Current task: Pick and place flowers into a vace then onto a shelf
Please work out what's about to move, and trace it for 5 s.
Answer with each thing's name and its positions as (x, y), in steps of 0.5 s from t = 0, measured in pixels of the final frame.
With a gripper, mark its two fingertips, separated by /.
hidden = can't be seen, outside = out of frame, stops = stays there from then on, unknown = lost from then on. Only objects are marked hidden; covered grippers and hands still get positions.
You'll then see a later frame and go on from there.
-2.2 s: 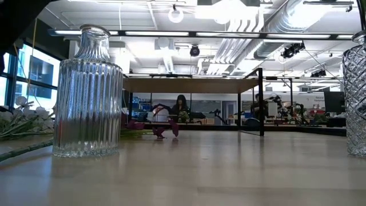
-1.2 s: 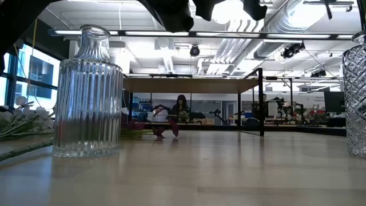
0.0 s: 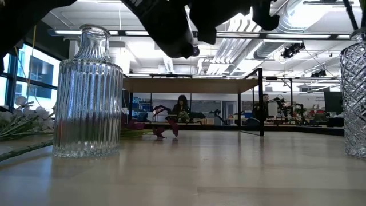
diamond-cut glass vase: (355, 96) (354, 96) (352, 96) (352, 96) (351, 96) (349, 96) (340, 97) (326, 98) (312, 99) (300, 100) (292, 101)
white flower with green stem: (350, 14) (352, 37) (354, 61) (357, 74) (359, 74) (354, 74) (340, 71) (325, 69) (310, 67) (297, 66) (288, 65)
robot's left gripper: outside outside outside outside (348, 32)/(364, 19) (317, 36)/(352, 10) (280, 14)/outside (268, 67)/(286, 56) (284, 55)/(302, 41) (264, 71)/(280, 62) (259, 75)/(275, 67)
robot's right gripper: outside outside/(355, 130) outside/(352, 130) outside/(352, 130) outside/(355, 131) outside/(351, 129) (362, 123)/(335, 120) (346, 118)/(324, 115) (314, 116)/(302, 111) (304, 119)/(295, 116) (294, 118)/(289, 116)

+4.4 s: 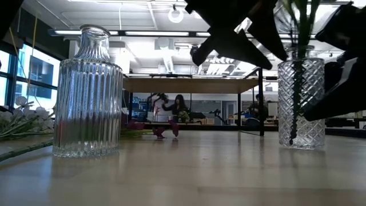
diamond-cut glass vase: (301, 100) (294, 101) (288, 101) (285, 96) (254, 59) (234, 44) (225, 55) (220, 60) stops
white flower with green stem: (299, 66) (289, 66) (284, 64) (280, 60) (254, 38) (232, 27) (225, 27) (221, 29) stops
robot's left gripper: (267, 70)/(284, 59) (259, 74)/(276, 66) (241, 70)/(256, 64) (220, 28)/(233, 18) (192, 11)/(203, 3) outside outside outside outside stops
robot's right gripper: (308, 119)/(297, 115) (296, 118)/(290, 116) (288, 113)/(286, 113) (285, 109)/(284, 109) (257, 71)/(260, 75) (227, 48)/(234, 51) (221, 61)/(230, 63) (215, 69)/(224, 70) (217, 74)/(228, 73) (218, 74)/(228, 73) (221, 76)/(231, 73)

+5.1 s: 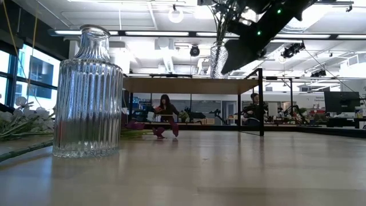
robot's left gripper: outside outside (120, 7)/outside outside outside (26, 55)/(41, 51) (22, 110)/(37, 106) (44, 118)/(59, 115) (64, 118)/(80, 112) (49, 119)/(67, 111) (45, 120)/(64, 111)
robot's right gripper: (222, 72)/(232, 69) (255, 41)/(261, 47) (307, 75)/(302, 81) (329, 67)/(309, 86) (303, 80)/(292, 91) (294, 86)/(292, 99) (286, 87)/(288, 96) (290, 90)/(287, 95) (304, 94)/(297, 103) (342, 89)/(331, 113) (323, 92)/(315, 110)

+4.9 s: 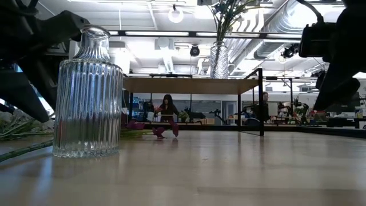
robot's left gripper: (44, 120)/(64, 112) (44, 121)/(65, 111) (44, 121)/(65, 111) (45, 121)/(65, 111) (45, 121)/(65, 111) (45, 121)/(65, 111) (61, 111)/(77, 98) (33, 122)/(49, 112) (33, 122)/(49, 112) (36, 121)/(51, 111) (30, 87)/(39, 65)
robot's right gripper: (323, 91)/(316, 110) (313, 92)/(307, 107) (312, 92)/(306, 107) (309, 92)/(304, 106) (309, 92)/(304, 106) (308, 92)/(304, 106) (308, 92)/(304, 106) (308, 92)/(304, 106) (304, 92)/(300, 105) stops

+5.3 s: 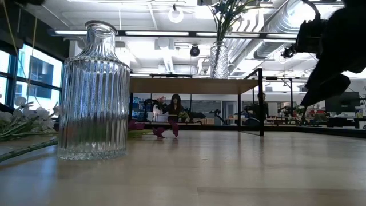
ribbed glass vase: (94, 94) (94, 94) (113, 96) (153, 101) (170, 103) stops
robot's left gripper: outside outside (51, 135)/(50, 129) (129, 132)/(140, 126) (102, 149)/(115, 141) (101, 149)/(117, 140) (104, 147)/(128, 134) (119, 138)/(143, 122) (119, 139)/(142, 123) (125, 136)/(148, 120) (137, 129)/(154, 115)
robot's right gripper: (308, 89)/(303, 105) (289, 57)/(280, 80) (284, 75)/(268, 86) (274, 82)/(259, 86) (252, 86)/(250, 92) (250, 88)/(251, 92) (255, 97)/(255, 96) (256, 97)/(255, 95) (256, 97)/(255, 95) (256, 97)/(255, 96) (263, 98)/(256, 99)

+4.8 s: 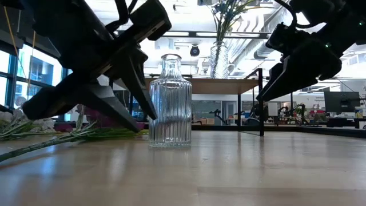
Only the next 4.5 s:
ribbed glass vase: (170, 103) (170, 103) (171, 103) (173, 104) (176, 104) (184, 106) stops
robot's left gripper: (136, 130)/(155, 115) (140, 127)/(153, 116) (147, 121)/(153, 116) (152, 116)/(159, 114) (154, 120)/(159, 119) (165, 117)/(171, 116) (131, 83)/(139, 78) (122, 94)/(134, 90) (110, 92)/(124, 84) (48, 113)/(69, 108)
robot's right gripper: (263, 99)/(257, 100) (264, 87)/(255, 97) (255, 87)/(239, 97) (217, 101)/(204, 108) (177, 108)/(174, 114) (175, 116)/(176, 119) (182, 128)/(184, 130) (173, 115)/(176, 119) stops

